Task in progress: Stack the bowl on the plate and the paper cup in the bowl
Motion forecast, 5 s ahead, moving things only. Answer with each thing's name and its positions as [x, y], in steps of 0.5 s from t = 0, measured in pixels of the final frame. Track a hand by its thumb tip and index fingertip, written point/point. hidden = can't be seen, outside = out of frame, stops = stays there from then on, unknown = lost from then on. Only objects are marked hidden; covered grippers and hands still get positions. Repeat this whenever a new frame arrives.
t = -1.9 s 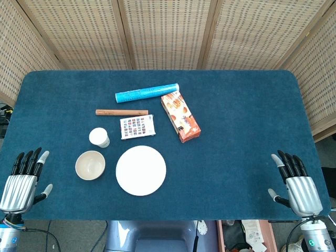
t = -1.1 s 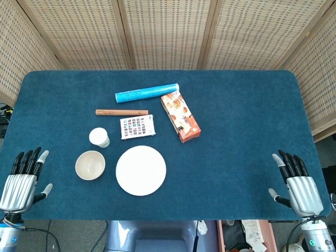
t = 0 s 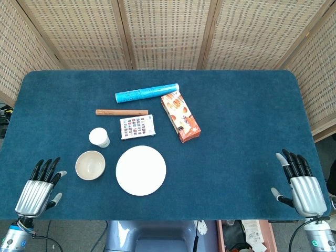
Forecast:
beige bowl: [90, 165] [90, 165] [90, 165] [90, 165] [90, 164] [99, 163] [121, 163] [139, 167] [140, 169] [138, 166] [138, 166]
left robot hand: [60, 194]/[65, 173] [70, 186]/[75, 169] [76, 184]/[80, 167] [81, 181]/[86, 166] [85, 178]/[88, 165] [92, 177]/[96, 164] [115, 176]/[120, 164] [132, 178]/[138, 167] [133, 180]/[140, 169] [131, 177]/[137, 166] [129, 175]/[137, 162]
right robot hand: [272, 189]/[277, 154] [274, 188]/[279, 153] [275, 188]/[281, 153] [277, 187]/[284, 152] [277, 187]/[285, 152] [277, 187]/[285, 152] [281, 186]/[290, 151] [287, 185]/[298, 149] stops

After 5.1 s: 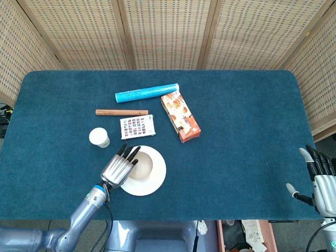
white paper cup: [99, 138] [99, 138] [99, 138] [99, 138] [99, 138] [97, 138] [97, 137] [108, 141] [127, 153] [134, 163] [135, 164]
left robot hand: [129, 175]/[137, 161] [92, 157]/[98, 139] [83, 152]/[88, 134] [87, 152]/[91, 135] [91, 150]/[95, 135] [92, 147]/[96, 134] [91, 147]/[95, 134] [101, 151]/[104, 138] [119, 162]/[125, 150] [128, 171]/[134, 159] [129, 172]/[136, 160]

